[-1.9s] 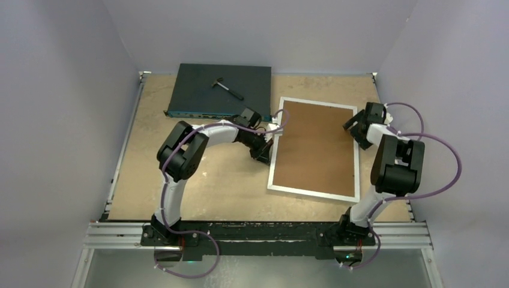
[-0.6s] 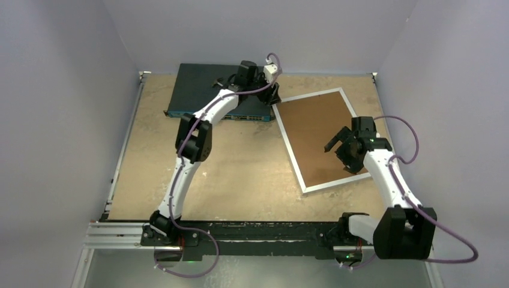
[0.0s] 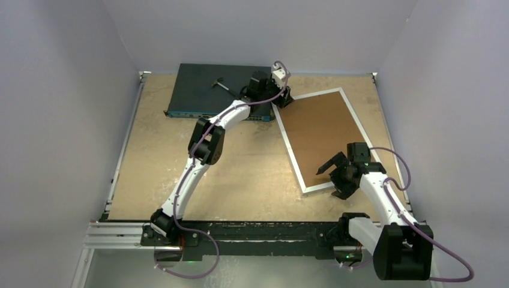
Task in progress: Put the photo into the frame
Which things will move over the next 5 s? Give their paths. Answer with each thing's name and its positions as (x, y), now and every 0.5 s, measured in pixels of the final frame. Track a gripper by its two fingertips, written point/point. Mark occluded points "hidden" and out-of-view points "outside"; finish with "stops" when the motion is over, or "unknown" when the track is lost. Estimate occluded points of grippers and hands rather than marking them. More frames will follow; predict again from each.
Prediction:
white picture frame with brown backing: (324, 138) (324, 138) (324, 137) (331, 130) (333, 126) stops
robot's left gripper: (285, 92)/(293, 100) (278, 90)/(286, 96) (281, 92)/(287, 98) (286, 100)/(289, 106) (290, 110)/(292, 115) (290, 119)/(292, 123) (248, 80)/(256, 83) (228, 80)/(236, 82) (221, 83)/(229, 85) stops
robot's right gripper: (318, 174)/(332, 192) (318, 168)/(330, 187) (329, 164)/(339, 185) (351, 149)/(360, 169) (363, 141)/(373, 160) (332, 130)/(347, 145) (291, 115)/(308, 118) (280, 114)/(292, 113) (279, 118)/(288, 115) (282, 118)/(289, 115) (283, 117)/(290, 115)

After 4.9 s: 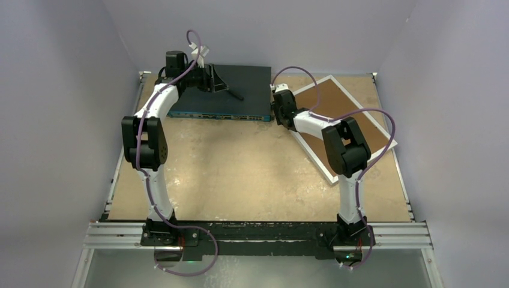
white picture frame with brown backing: (333, 126) (338, 133) (340, 142) (337, 150) (324, 154) (321, 155) (321, 155) (321, 155) (325, 155) (331, 158) (332, 160)
robot's left gripper: (221, 85)/(229, 86) (221, 85)/(229, 87) (223, 89)/(231, 90) (247, 97)/(255, 100) (245, 98)/(253, 102) (252, 124)/(258, 128) (261, 130)/(266, 135) (264, 134)/(266, 137) (266, 142)/(267, 144) (261, 179)/(261, 181) (252, 156)/(252, 158)
robot's right gripper: (283, 117)/(290, 115) (288, 117)/(288, 117) (292, 130)/(292, 130) (284, 143)/(284, 142) (264, 163)/(276, 153) (335, 124)/(354, 139) (354, 164)/(367, 183) (363, 160)/(374, 179) (362, 137)/(372, 156) (358, 124)/(369, 141) (331, 110)/(346, 122)

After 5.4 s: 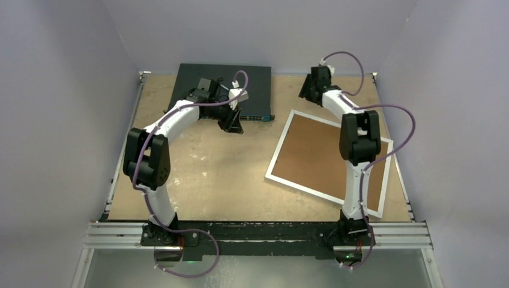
white picture frame with brown backing: (332, 160) (333, 161) (336, 171) (336, 171) (336, 171) (336, 171) (317, 169) (297, 167) (283, 165) stops
robot's left gripper: (242, 129)/(243, 132) (238, 124)/(239, 127) (237, 123)/(239, 126) (237, 124)/(239, 126) (260, 147)/(262, 151) (259, 145)/(261, 149) (259, 145)/(261, 149) (247, 143)/(249, 147) (220, 152)/(223, 156) (218, 157)/(221, 162) (225, 158)/(227, 160)
robot's right gripper: (303, 95)/(314, 99) (288, 109)/(292, 109) (265, 124)/(273, 125) (358, 124)/(373, 140) (383, 145)/(395, 164) (389, 156)/(398, 175) (382, 150)/(391, 168) (352, 143)/(363, 158) (328, 126)/(341, 138) (332, 129)/(339, 134) (328, 132)/(335, 137)

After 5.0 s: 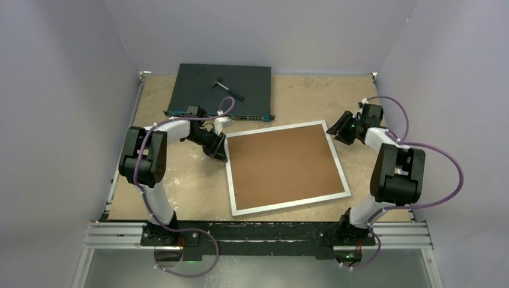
robot's left gripper: (225, 158)/(228, 160) (226, 159)/(228, 159) (226, 158)/(227, 159) (226, 158)/(227, 159) (226, 158)/(227, 159) (226, 158)/(227, 159) (226, 158)/(227, 159) (227, 158)/(228, 159) (226, 156)/(227, 157) (218, 155)/(221, 158) (210, 165)/(213, 167)
robot's right gripper: (328, 131)/(334, 137) (322, 134)/(329, 138) (323, 135)/(330, 140) (325, 137)/(331, 142) (323, 137)/(330, 142) (323, 138)/(329, 143) (322, 139)/(327, 144) (321, 138)/(327, 143) (335, 136)/(346, 147) (330, 152)/(341, 164) (314, 147)/(324, 157)

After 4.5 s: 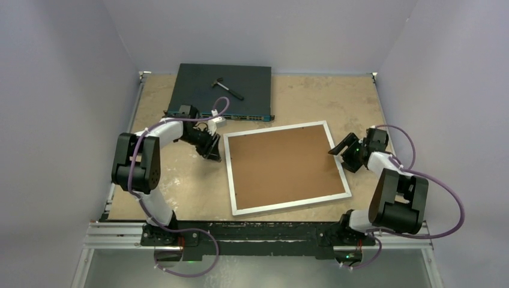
white picture frame with brown backing: (283, 165) (274, 165) (268, 165) stops
robot's left gripper: (218, 157)/(221, 160) (210, 164)/(212, 167) (207, 161)/(209, 163) (209, 162)/(211, 164) stops
robot's right gripper: (329, 152)/(339, 164) (314, 148)/(324, 158) (323, 151)/(333, 159) (318, 159)/(326, 166) (315, 159)/(324, 165) (315, 160)/(324, 167) (315, 161)/(324, 168) (314, 162)/(323, 168) (312, 164)/(321, 171) (314, 153)/(324, 160) (316, 163)/(326, 170)

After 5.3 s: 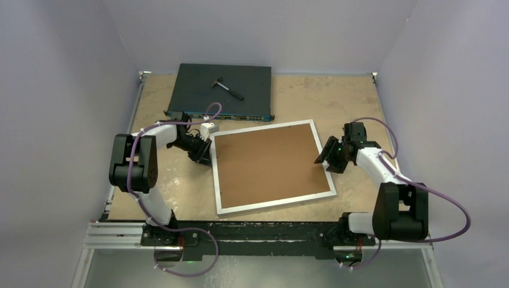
robot's left gripper: (211, 163)/(212, 164) (211, 163)/(212, 164) (211, 163)/(212, 164) (211, 163)/(213, 164) (211, 163)/(213, 165) (211, 163)/(213, 165) (212, 163)/(213, 165) (212, 164)/(213, 165) (215, 171)/(216, 172) (216, 158)/(217, 161) (220, 125)/(221, 126)
robot's right gripper: (316, 162)/(326, 169) (315, 160)/(325, 167) (315, 161)/(324, 167) (314, 161)/(323, 167) (313, 162)/(323, 167) (312, 163)/(323, 168) (305, 165)/(315, 170) (309, 150)/(324, 158) (314, 155)/(330, 166) (315, 183)/(335, 198) (313, 180)/(329, 197)

